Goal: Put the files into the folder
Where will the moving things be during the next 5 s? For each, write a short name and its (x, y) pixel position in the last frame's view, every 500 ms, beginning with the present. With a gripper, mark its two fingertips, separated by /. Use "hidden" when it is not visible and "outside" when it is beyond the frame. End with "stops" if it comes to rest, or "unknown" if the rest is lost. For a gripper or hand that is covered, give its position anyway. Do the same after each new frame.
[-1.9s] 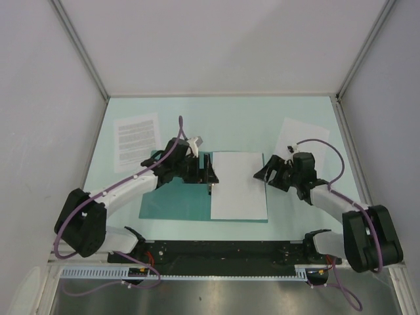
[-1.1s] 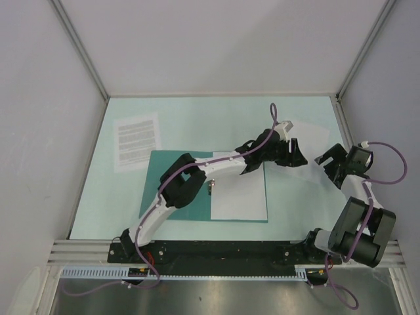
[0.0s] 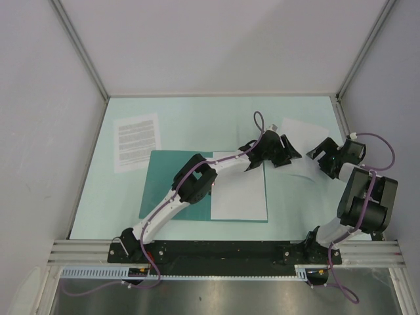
blank white sheet: (300, 148) (298, 147) (297, 146) (298, 146) (303, 145) (295, 136) (258, 135) (241, 167) (240, 173) (239, 178) (239, 182)
robot's left gripper: (291, 162)/(301, 157) (292, 162)/(301, 157) (292, 162)/(301, 157) (292, 162)/(301, 157) (292, 162)/(303, 156) (284, 141)/(298, 139) (198, 157)/(215, 156) (185, 177)/(203, 175) (192, 177)/(209, 176) (194, 178)/(210, 177) (194, 180)/(211, 178)
robot's right gripper: (308, 154)/(321, 167) (302, 149)/(312, 162) (302, 145)/(312, 158) (306, 141)/(313, 150) (312, 150)/(312, 150) (309, 124)/(309, 124) (243, 126)/(243, 126) (256, 171)/(256, 171) (258, 178)/(258, 178) (254, 181)/(254, 181) (252, 181)/(252, 181)

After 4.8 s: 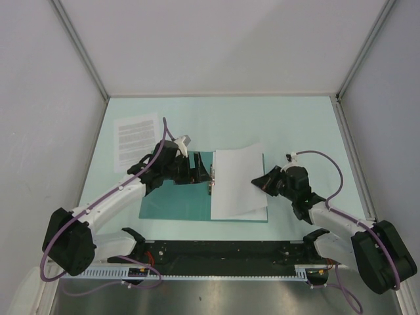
robot's left gripper: (194, 180)/(210, 178) (195, 180)/(211, 178) (195, 181)/(211, 179) (195, 181)/(211, 179) (196, 179)/(213, 178) (202, 166)/(217, 163) (206, 162)/(219, 158) (208, 161)/(221, 157) (212, 162)/(224, 158) (213, 165)/(224, 159) (212, 178)/(223, 173)
robot's right gripper: (253, 181)/(253, 181) (250, 182)/(250, 182) (248, 183)/(248, 183) (247, 184)/(250, 185) (255, 186)/(274, 190) (238, 180)/(239, 180) (231, 184)/(231, 184) stops

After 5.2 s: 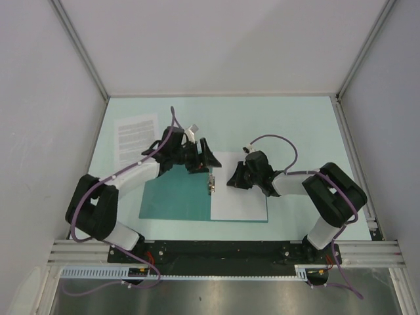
blank white sheet: (239, 185) (239, 185) (239, 185) (239, 185) (238, 184) (237, 181) (239, 179) (240, 177) (238, 173) (235, 169) (238, 169)
robot's left gripper: (209, 170)/(220, 165) (197, 165)/(210, 160) (188, 169)/(202, 162) (189, 168)/(203, 162) (190, 169)/(203, 163) (193, 177)/(199, 174) (195, 182)/(198, 180) (196, 181)/(199, 180) (195, 180)/(198, 179) (194, 178)/(197, 177) (202, 178)/(208, 177)
robot's right gripper: (228, 184)/(228, 184) (213, 161)/(222, 168) (207, 175)/(210, 179) (206, 179)/(209, 183) (207, 182)/(207, 183) (209, 185)/(209, 185) (213, 185)/(213, 185) (216, 186)/(216, 186) (215, 185)/(215, 185) (216, 183)/(216, 183) (218, 183)/(218, 183)

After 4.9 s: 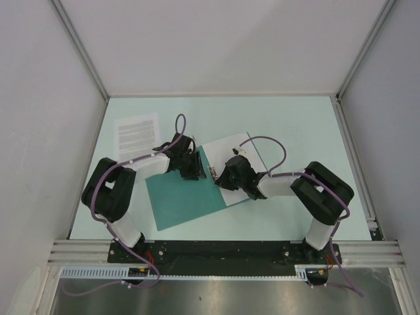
blank white sheet: (237, 168) (241, 171) (247, 174) (261, 170) (270, 168) stops
teal folder with metal clip: (206, 179) (208, 179) (214, 179) (229, 177) (239, 175) stops
robot's left gripper: (198, 179)/(205, 177) (205, 178)/(210, 177) (211, 179)/(216, 178) (229, 176)/(234, 175) (228, 172)/(243, 171) (166, 143)/(180, 135) (143, 154)/(152, 142) (140, 158)/(146, 145) (137, 158)/(144, 145) stops
robot's right gripper: (218, 183)/(218, 183) (217, 184)/(217, 184) (220, 186)/(226, 188) (253, 171)/(264, 176) (264, 174)/(278, 180) (212, 149)/(229, 152) (156, 144)/(171, 145) (154, 143)/(168, 144) (149, 148)/(162, 149) (150, 149)/(165, 149) (147, 153)/(161, 152)

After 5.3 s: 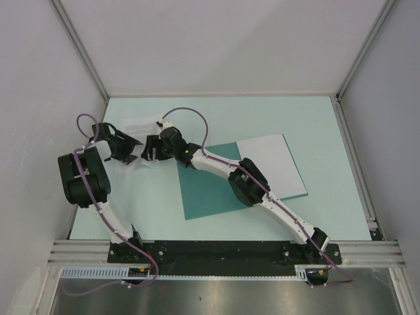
printed white sheet: (138, 142) (141, 143) (143, 146) (155, 150) (194, 150) (215, 147) (209, 145) (203, 146) (207, 154) (211, 165) (209, 171)
robot's left gripper: (137, 158)/(142, 146) (139, 159)/(145, 147) (140, 160)/(146, 148) (144, 157)/(156, 145) (164, 167)/(179, 159) (175, 191)/(191, 186) (175, 201)/(190, 195) stops
robot's right gripper: (143, 157)/(157, 155) (145, 149)/(158, 150) (154, 148)/(159, 148) (161, 150)/(161, 150) (210, 140)/(210, 140) (227, 148)/(227, 148) (220, 139)/(220, 139) (212, 145)/(212, 145) (214, 153)/(214, 153) (219, 166)/(219, 166) (223, 171)/(226, 170)

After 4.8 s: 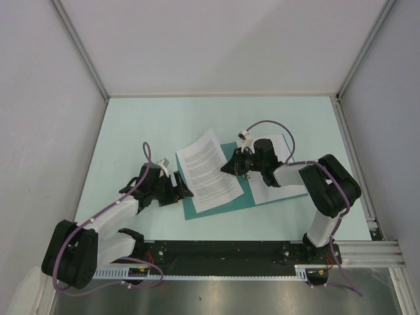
printed white sheet: (209, 171) (210, 172) (211, 173) (206, 176) (207, 177) (206, 180) stops
robot's left gripper: (177, 200)/(192, 195) (178, 200)/(192, 195) (180, 200)/(194, 194) (180, 200)/(194, 194) (180, 201)/(194, 195) (180, 201)/(194, 195) (180, 201)/(194, 195) (180, 201)/(194, 195) (179, 202)/(193, 196) (173, 190)/(190, 184) (175, 193)/(191, 188)
robot's right gripper: (221, 169)/(222, 168) (225, 173)/(229, 172) (230, 175)/(230, 175) (226, 178)/(226, 178) (228, 178)/(229, 178) (229, 184)/(229, 184) (227, 186)/(227, 186) (226, 185)/(226, 185) (225, 186)/(227, 186) (235, 180)/(250, 176) (243, 171)/(246, 170)

